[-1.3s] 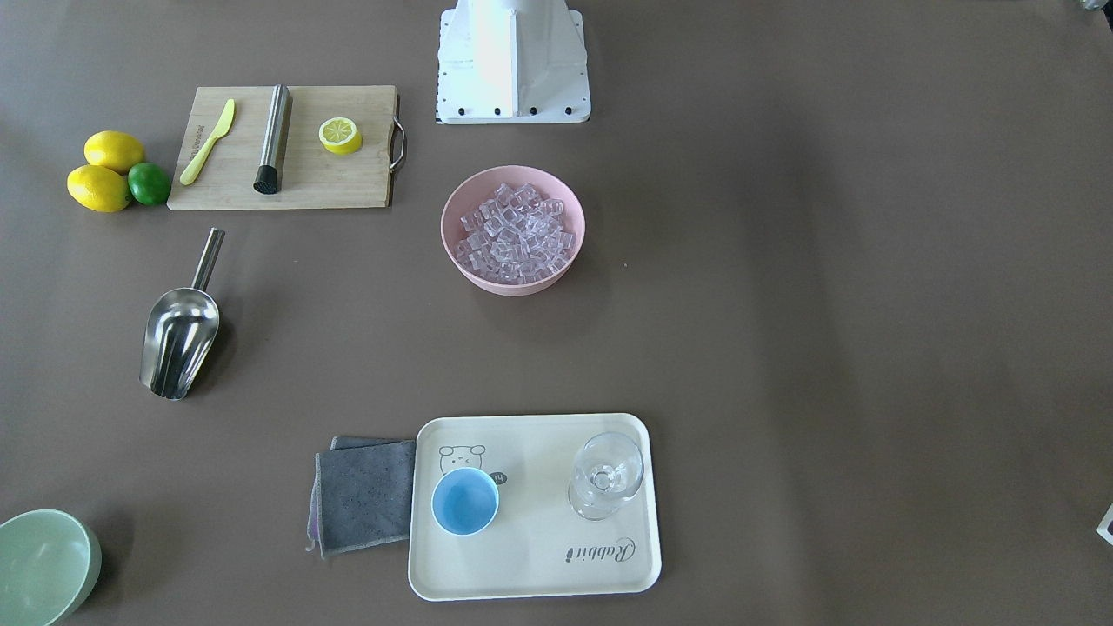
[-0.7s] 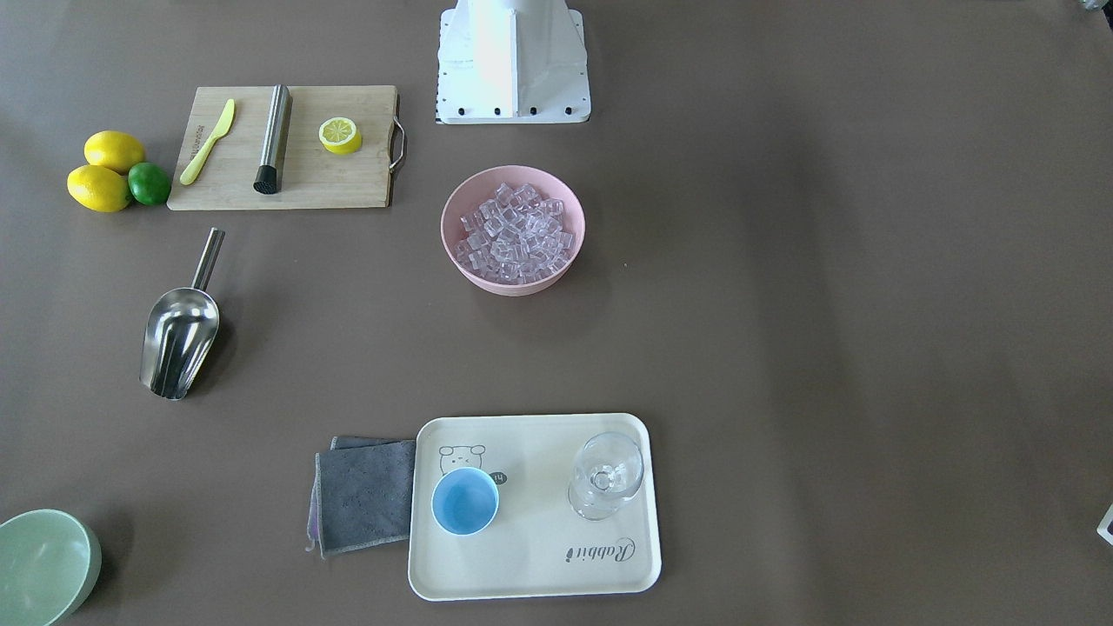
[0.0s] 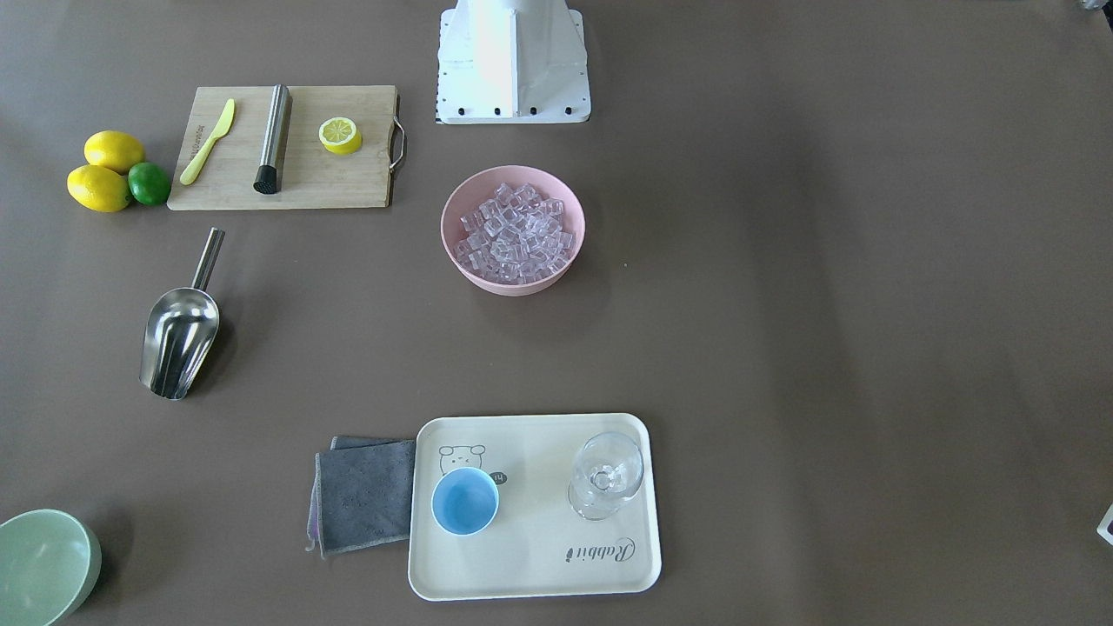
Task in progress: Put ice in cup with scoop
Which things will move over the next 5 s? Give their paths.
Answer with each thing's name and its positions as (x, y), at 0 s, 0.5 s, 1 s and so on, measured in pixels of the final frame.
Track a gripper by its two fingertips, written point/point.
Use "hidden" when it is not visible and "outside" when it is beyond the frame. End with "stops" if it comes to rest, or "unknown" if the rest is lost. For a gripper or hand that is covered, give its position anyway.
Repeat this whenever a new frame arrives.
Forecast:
robot's left gripper: outside outside outside/(1111, 219) outside/(1066, 232) (1033, 263)/(977, 234) (959, 276)/(908, 238) (836, 275)/(789, 232) (751, 267)/(713, 216) (713, 287)/(679, 234) (666, 286)/(648, 235) (650, 276)/(638, 230)
robot's right gripper: outside outside outside (19, 257)/outside (75, 259)/(18, 249) (142, 246)/(85, 237) (210, 237)/(152, 230) (234, 255)/(175, 249) (246, 258)/(188, 251) (244, 259)/(196, 253) (228, 253)/(215, 252)

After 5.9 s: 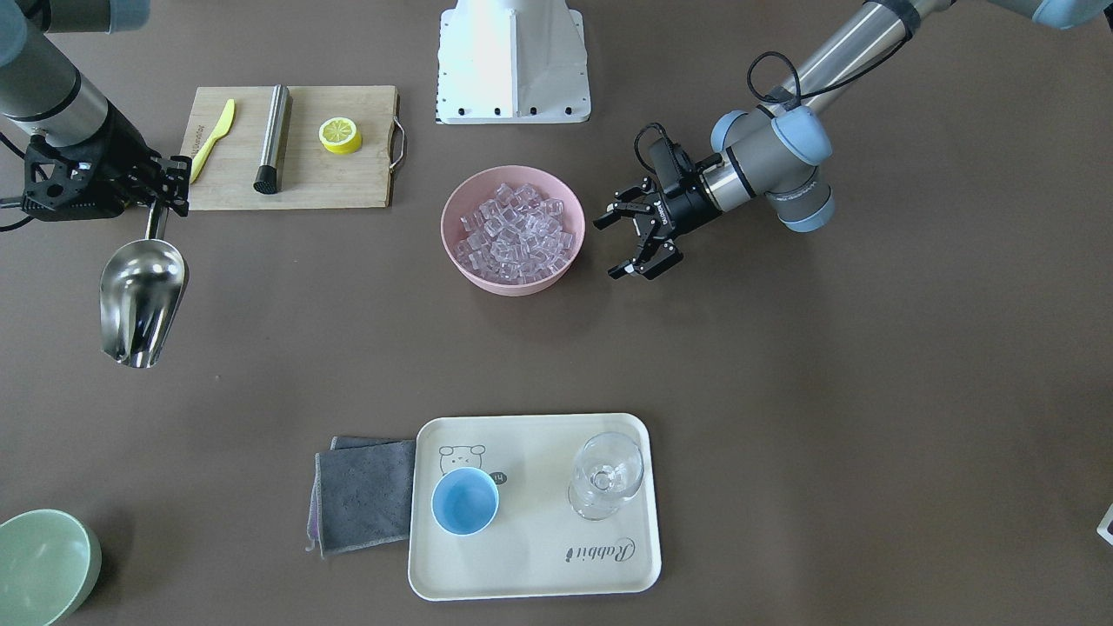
metal scoop: (144, 283) (159, 244) (174, 205) (224, 190) (262, 186) (297, 184) (331, 181) (358, 189) (384, 198) (408, 207) (423, 215)
robot's left gripper: (609, 275)/(594, 229) (595, 283)/(579, 236) (587, 282)/(572, 235) (580, 275)/(568, 227) (573, 272)/(561, 222) stops
robot's right gripper: (187, 212)/(172, 212) (159, 182)/(142, 187) (132, 148)/(116, 157) (161, 146)/(147, 156) (169, 149)/(159, 161) (190, 145)/(183, 158) (223, 149)/(219, 163) (288, 151)/(285, 164) (299, 160)/(296, 174) (314, 171)/(310, 185) (333, 176)/(329, 190)

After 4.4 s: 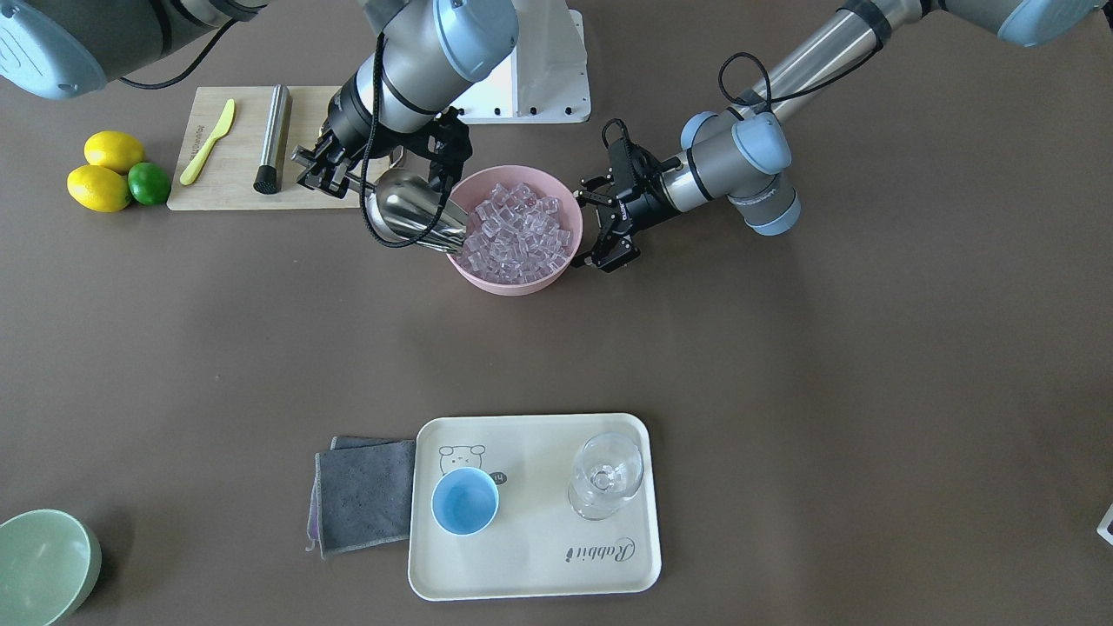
metal scoop: (405, 205) (420, 213) (435, 221) (449, 228) (460, 235) (472, 241) (476, 244) (474, 243) (482, 248) (489, 251) (491, 248)
clear ice cube: (532, 261) (533, 261) (533, 262) (535, 264) (538, 268) (541, 272) (543, 275) (546, 275) (551, 275) (556, 274) (560, 272)
few clear ice cubes: (503, 252) (504, 252) (505, 252) (508, 254) (513, 258) (519, 263) (521, 265) (522, 265) (527, 268) stops
robot's right gripper: (310, 169)/(306, 183) (330, 175)/(326, 188) (344, 183)/(341, 196) (360, 196)/(357, 209) (373, 205)/(370, 217) (390, 214)/(386, 226) (389, 217)/(385, 229) (381, 214)/(376, 225) (395, 226)/(390, 238) stops

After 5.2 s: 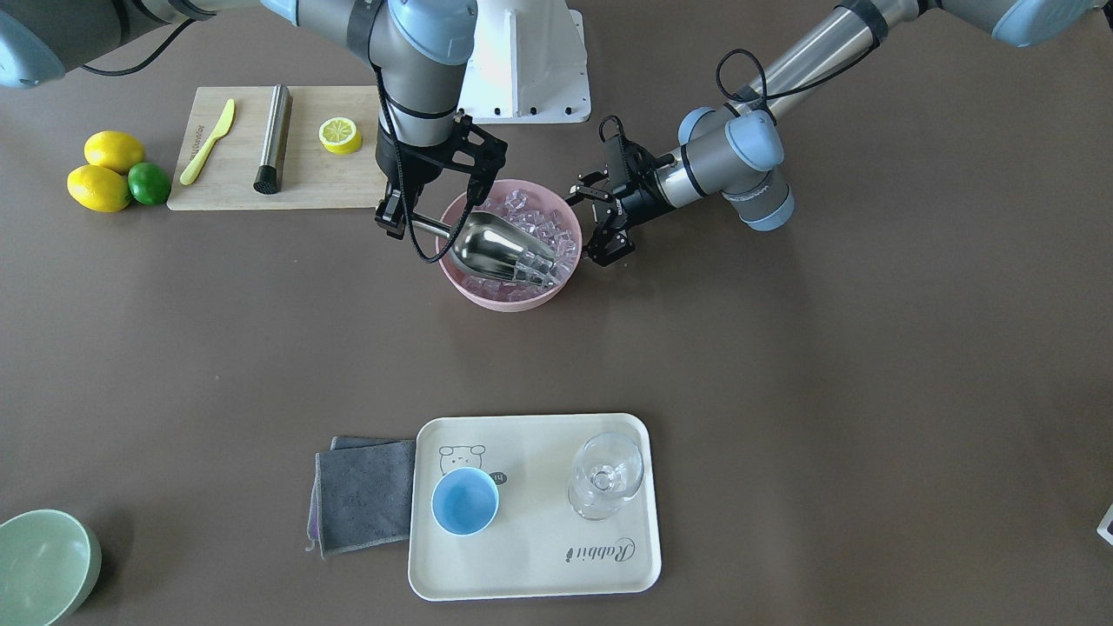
metal scoop: (492, 247) (493, 251) (492, 252) (492, 251) (496, 246) (509, 236) (510, 230) (491, 236) (471, 242) (436, 306) (401, 371)
clear ice cube: (562, 271) (564, 273) (564, 273) (578, 290) (623, 341) (637, 357) stops
few clear ice cubes: (536, 266) (537, 270) (536, 271) (536, 270) (541, 265) (549, 253) (539, 245) (501, 248) (463, 250) (432, 311) (401, 372)
robot's left gripper: (563, 259)/(553, 210) (563, 259)/(554, 210) (567, 261)/(557, 211) (580, 267)/(570, 216) (585, 271)/(574, 220) (584, 271)/(573, 221) (586, 267)/(574, 216) (620, 266)/(601, 213) (704, 290)/(669, 239) (811, 317)/(758, 275) (1030, 325)/(953, 301)
robot's right gripper: (401, 225)/(396, 235) (405, 229)/(400, 239) (406, 232)/(400, 242) (404, 231)/(398, 241) (413, 232)/(407, 242) (431, 224)/(423, 234) (455, 227)/(445, 236) (449, 217)/(439, 227) (406, 222)/(395, 232) (333, 266)/(319, 276) (319, 294)/(303, 303)

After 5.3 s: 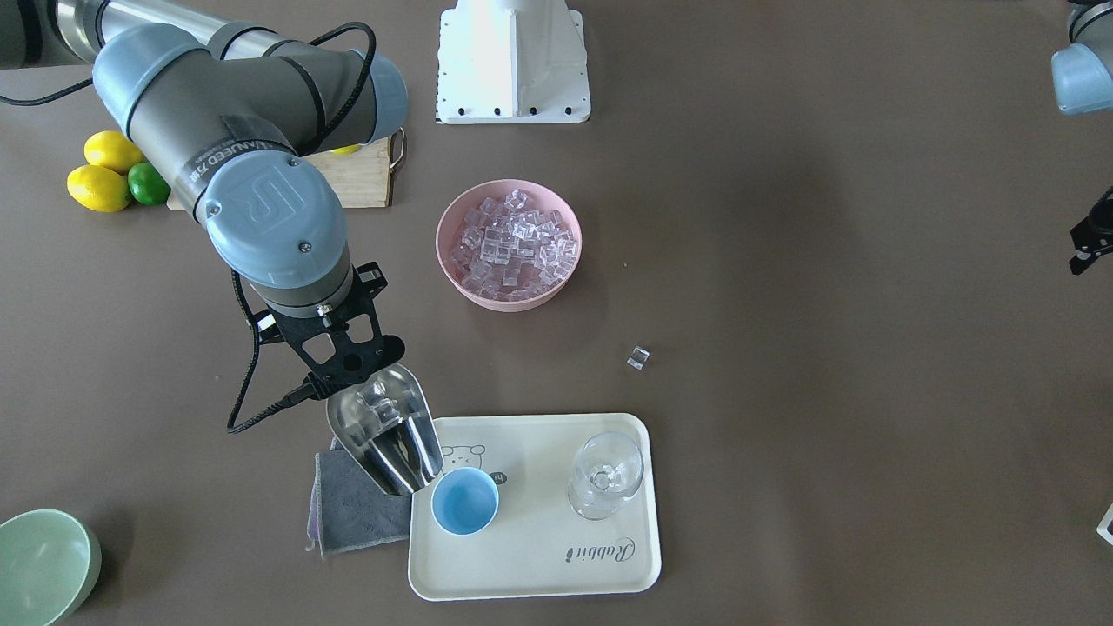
metal scoop: (377, 414) (387, 394) (399, 389) (409, 389) (409, 387) (336, 363) (219, 339) (84, 326) (92, 339) (101, 352) (108, 364)
few clear ice cubes: (381, 412) (394, 394) (421, 423) (448, 470) (464, 504) (468, 513) stops
robot's left gripper: outside/(1051, 273) outside outside outside outside outside outside outside/(1111, 234) outside/(1106, 235) stops
robot's right gripper: (337, 315)/(321, 323) (349, 283)/(331, 291) (360, 272)/(342, 278) (372, 274)/(354, 281) (372, 274)/(355, 281) (320, 264)/(302, 270) (216, 231)/(196, 235) (103, 222)/(82, 224) (98, 237)/(79, 238) (121, 256)/(105, 256) (148, 287)/(133, 286)

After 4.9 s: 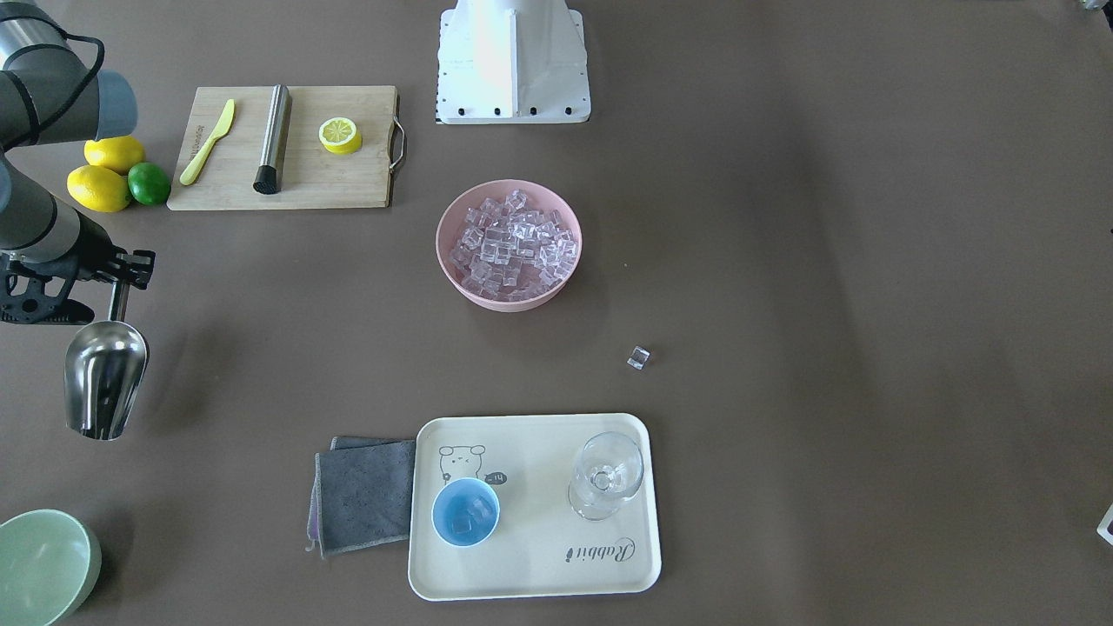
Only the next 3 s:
robot's right gripper: (145, 283)/(130, 283) (157, 293)/(142, 293) (174, 293)/(133, 292) (166, 285)/(99, 283) outside outside outside

